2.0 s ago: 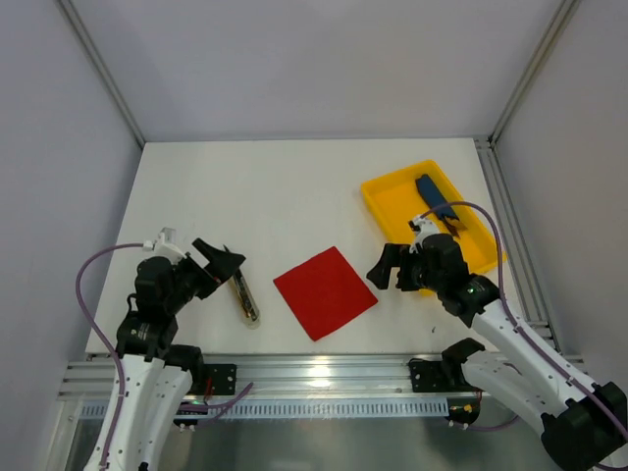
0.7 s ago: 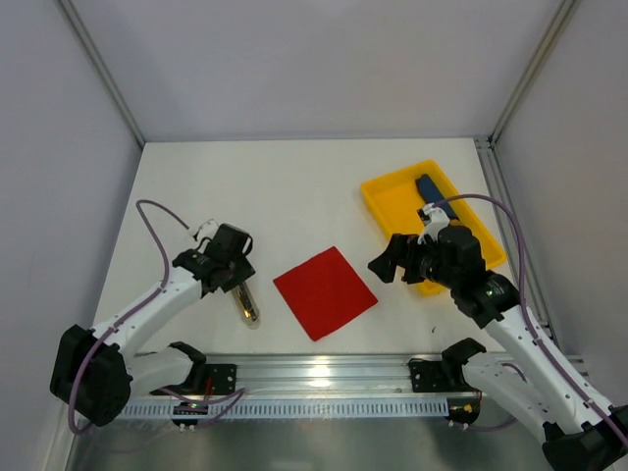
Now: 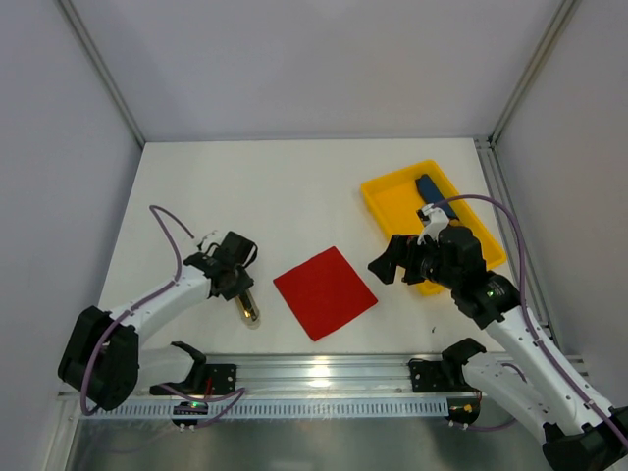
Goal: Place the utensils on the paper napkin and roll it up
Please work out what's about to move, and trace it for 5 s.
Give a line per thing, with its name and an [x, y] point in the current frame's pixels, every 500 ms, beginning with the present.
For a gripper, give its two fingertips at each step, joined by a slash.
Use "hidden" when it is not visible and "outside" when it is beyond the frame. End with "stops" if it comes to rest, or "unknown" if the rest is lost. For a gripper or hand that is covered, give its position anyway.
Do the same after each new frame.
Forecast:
dark-handled knife: [240, 282] [240, 282] [241, 281] [241, 280] [241, 280] [241, 278] [250, 267] [277, 270] [301, 267] [312, 281] [306, 280]
robot's left gripper: [237, 291]/[245, 286] [240, 291]/[245, 288] [242, 289]/[245, 287] [243, 288]/[245, 286] [239, 290]/[241, 288] [238, 283]/[240, 282] [251, 272]/[252, 270] [293, 274]/[294, 272] [307, 271]/[308, 270] [318, 290]/[319, 288] [309, 289]/[310, 288]
robot's right gripper: [370, 265]/[397, 261] [370, 265]/[397, 261] [370, 265]/[397, 261] [370, 265]/[397, 261] [370, 265]/[397, 261] [370, 265]/[397, 261] [369, 265]/[395, 262] [376, 256]/[405, 260] [381, 258]/[410, 263] [384, 260]/[412, 264] [376, 268]/[404, 267]

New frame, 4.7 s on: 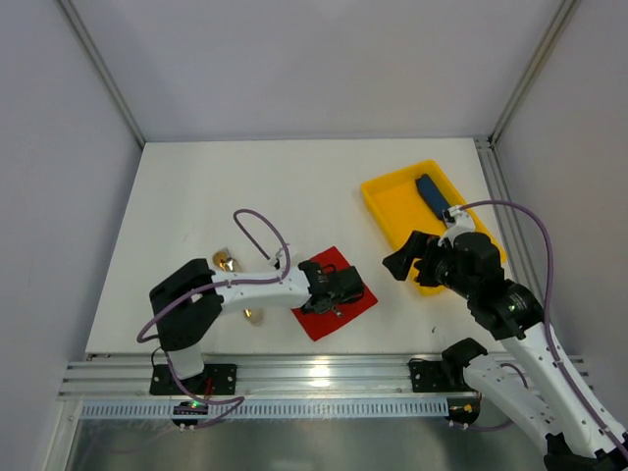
dark-handled knife: [312, 286] [301, 276] [289, 266] [286, 265] [288, 268] [287, 268] [285, 269] [289, 267] [318, 269] [322, 281] [317, 284]
robot's left gripper: [316, 290]/[317, 288] [297, 281]/[298, 279] [292, 272]/[294, 271] [290, 276]/[292, 275] [292, 277]/[294, 276] [291, 277]/[293, 276] [288, 279]/[289, 278] [263, 281]/[287, 264] [226, 268]/[250, 255] [225, 268]/[252, 259] [221, 269]/[248, 259]
robot's right gripper: [385, 260]/[413, 264] [367, 272]/[393, 270] [326, 291]/[340, 283] [306, 287]/[312, 283] [297, 286]/[303, 281] [296, 286]/[298, 284] [293, 287]/[294, 286] [298, 279]/[298, 279] [333, 281]/[333, 281] [337, 287]/[337, 287] [328, 280]/[329, 280]

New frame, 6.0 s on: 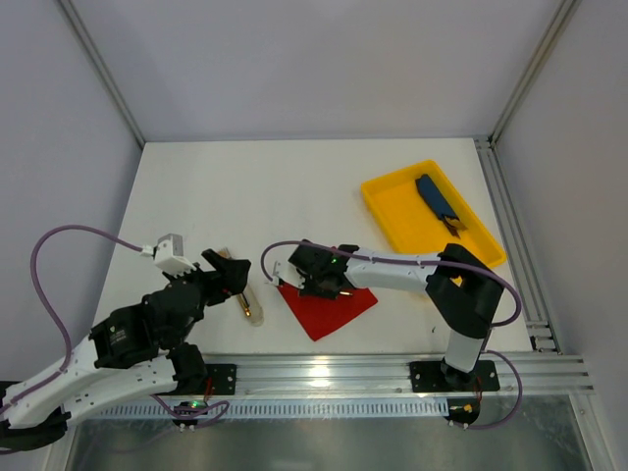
robot's left gripper: [221, 271]/[249, 261] [222, 271]/[249, 261] [222, 272]/[249, 261] [222, 272]/[249, 262] [222, 273]/[248, 262] [220, 273]/[247, 263] [219, 274]/[247, 263] [220, 275]/[247, 264] [207, 277]/[229, 266] [201, 280]/[223, 267] [201, 280]/[224, 267]
robot's right gripper: [325, 290]/[325, 290] [325, 289]/[325, 288] [325, 289]/[325, 289] [321, 289]/[321, 288] [321, 292]/[321, 291] [318, 291]/[319, 289] [318, 292]/[319, 284] [311, 289]/[314, 277] [289, 285]/[289, 285] [292, 287]/[292, 287] [293, 289]/[293, 289]

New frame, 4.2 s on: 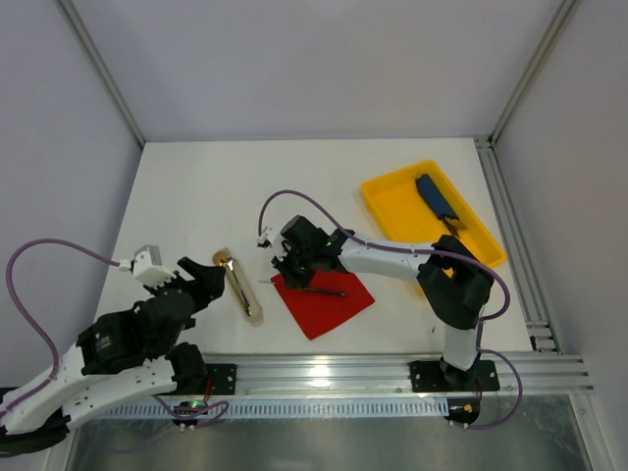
robot's left gripper: [201, 279]/[223, 267] [201, 280]/[223, 267] [201, 280]/[224, 268] [202, 279]/[225, 267] [204, 280]/[227, 268] [190, 275]/[222, 260] [173, 279]/[200, 261] [178, 285]/[206, 268] [180, 287]/[208, 271] stops
robot's right gripper: [288, 287]/[288, 287] [293, 288]/[293, 288] [295, 287]/[295, 287] [297, 286]/[297, 286] [297, 281]/[297, 281] [278, 272]/[278, 272] [238, 266]/[239, 266] [228, 271]/[229, 271] [230, 277]/[233, 276] [227, 277]/[232, 275] [225, 279]/[229, 277]

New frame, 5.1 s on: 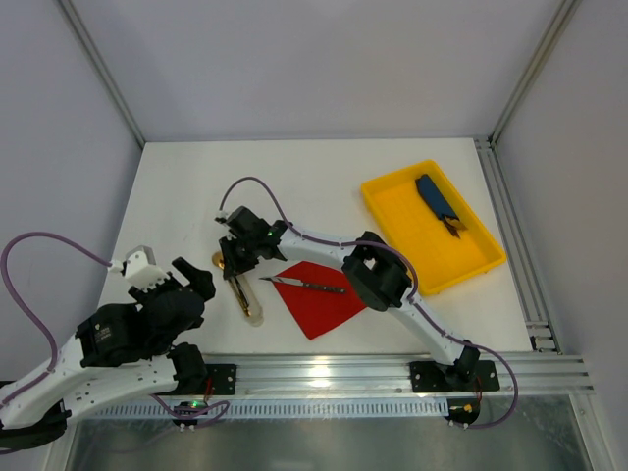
gold spoon: [233, 284] [231, 283] [231, 283] [231, 283] [231, 281] [231, 277] [230, 270] [271, 287] [303, 303] [313, 309] [315, 309]
robot's left gripper: [182, 288]/[209, 273] [181, 289]/[208, 273] [182, 289]/[209, 274] [185, 290]/[213, 274] [187, 290]/[215, 274] [187, 290]/[215, 274] [187, 289]/[214, 274] [212, 276]/[240, 261] [247, 275]/[273, 263] [260, 282]/[278, 275] [273, 283]/[285, 277]
robot's right gripper: [225, 279]/[229, 278] [225, 278]/[226, 278] [225, 278]/[226, 278] [225, 278]/[226, 278] [226, 276]/[226, 276] [227, 274]/[227, 274] [222, 261]/[222, 261] [267, 276]/[267, 276] [293, 296]/[293, 296] [303, 305]/[303, 305] [301, 302]/[301, 302]

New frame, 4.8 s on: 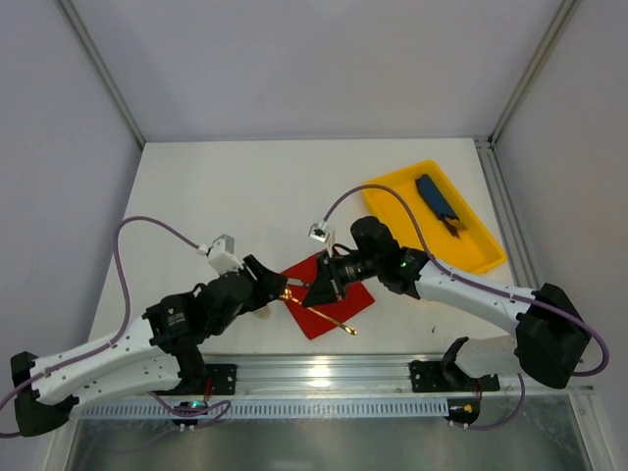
gold spoon: [316, 310] [314, 307] [319, 294] [325, 288] hidden [314, 276] [313, 276] [312, 276] [312, 275] [312, 275] hidden
robot's left gripper: [272, 283]/[285, 277] [270, 284]/[286, 275] [242, 280]/[264, 267] [218, 284]/[239, 271] [213, 285]/[235, 273] [212, 285]/[234, 273] stops
robot's right gripper: [303, 304]/[303, 304] [300, 300]/[300, 300] [309, 292]/[309, 292] [313, 280]/[313, 280] [299, 270]/[299, 270] [304, 271]/[304, 271] [301, 268]/[301, 268] [301, 269]/[301, 269] [301, 272]/[301, 269] [299, 273]/[300, 269] [289, 253]/[294, 246]

